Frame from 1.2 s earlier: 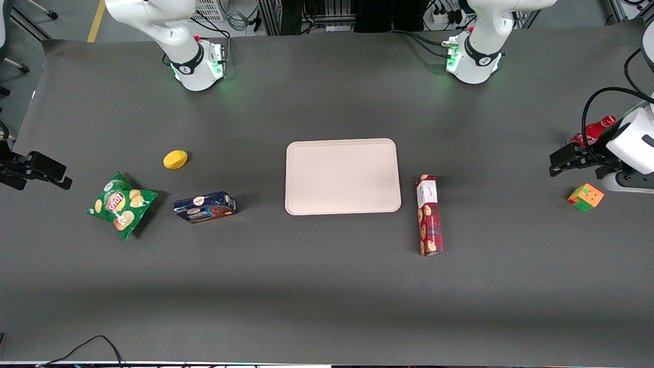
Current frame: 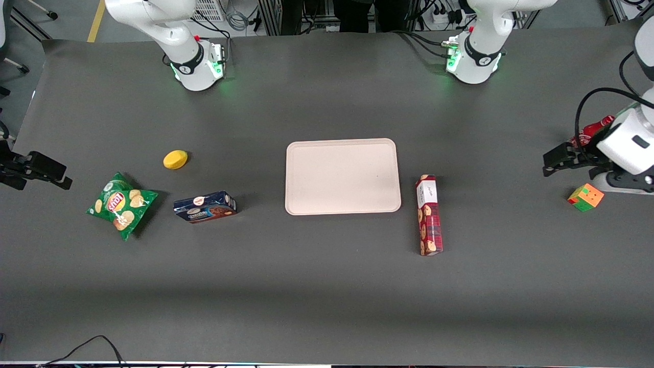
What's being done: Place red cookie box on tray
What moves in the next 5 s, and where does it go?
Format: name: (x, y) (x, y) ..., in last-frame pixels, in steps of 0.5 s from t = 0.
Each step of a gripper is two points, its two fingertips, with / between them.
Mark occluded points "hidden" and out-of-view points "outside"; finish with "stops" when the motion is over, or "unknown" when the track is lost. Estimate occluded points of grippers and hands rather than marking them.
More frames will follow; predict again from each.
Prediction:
red cookie box: (429, 215) (429, 215) (429, 215) (429, 215) (429, 215) (429, 215) (429, 215) (428, 215) (428, 216) (427, 212) (418, 198)
gripper: (545, 173)/(588, 176) (499, 174)/(539, 176) (480, 177)/(517, 178) (453, 181)/(487, 182) (428, 190)/(458, 190) (420, 202)/(448, 203) (413, 207)/(440, 208) (412, 209)/(436, 210) (419, 211)/(428, 212) (435, 211)/(444, 211) (438, 199)/(449, 199)

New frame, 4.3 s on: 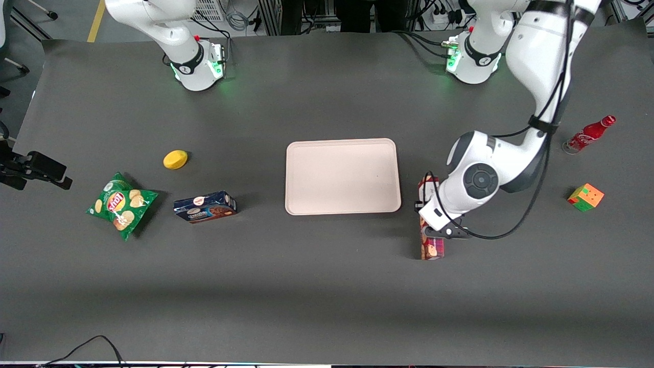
red cookie box: (430, 218) (421, 203) (413, 189) (375, 172) (376, 170) (379, 168) (381, 169) (384, 172) stops
gripper: (425, 213)/(433, 213) (444, 205)/(454, 205) (409, 186)/(419, 185) (367, 165)/(376, 164) (371, 165)/(379, 165) (375, 162)/(383, 161) (375, 163)/(383, 163) (379, 167)/(386, 167) (376, 171)/(391, 171) (371, 175)/(398, 174) (392, 172)/(423, 168)

